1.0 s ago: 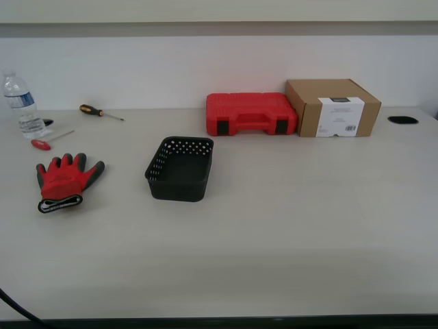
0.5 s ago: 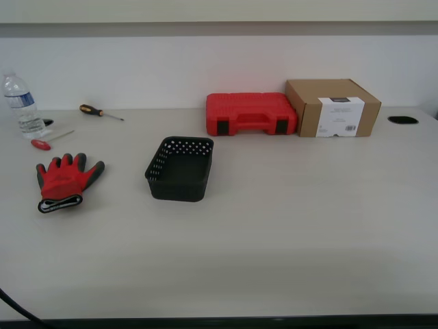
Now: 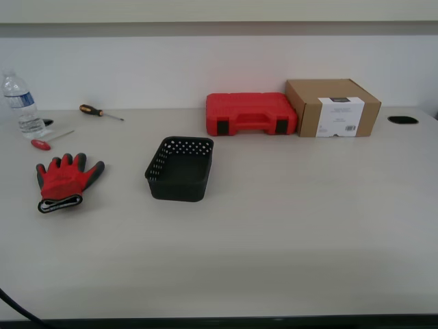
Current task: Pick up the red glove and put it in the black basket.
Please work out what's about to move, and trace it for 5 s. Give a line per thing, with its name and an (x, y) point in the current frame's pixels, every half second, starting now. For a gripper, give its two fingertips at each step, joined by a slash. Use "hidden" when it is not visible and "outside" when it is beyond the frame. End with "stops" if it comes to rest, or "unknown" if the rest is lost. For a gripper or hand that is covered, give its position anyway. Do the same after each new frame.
robot's left gripper: outside outside (28, 15)/(28, 15) (45, 82)/(45, 82) (40, 68)/(40, 68) (27, 103)/(36, 105) (6, 127)/(41, 136) (15, 147)/(52, 155) (44, 200)/(69, 203) (62, 219)/(78, 220) (71, 215)/(71, 215)

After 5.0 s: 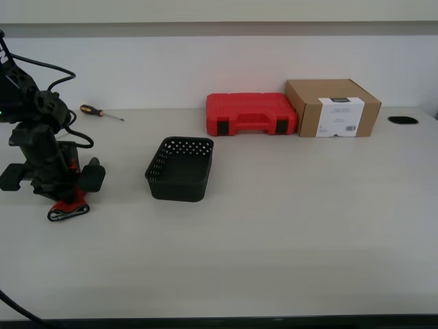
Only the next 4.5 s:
red and black work glove: (69, 185) (70, 127) (131, 115) (159, 120) (188, 125) (184, 153) (183, 158) stops
robot's left gripper: (71, 215)/(71, 215) (67, 141)/(67, 141) (128, 124)/(128, 124) (162, 128)/(162, 128) (186, 133)/(187, 134) (178, 132)/(189, 133) (182, 134)/(197, 134) (177, 101)/(209, 98) outside outside

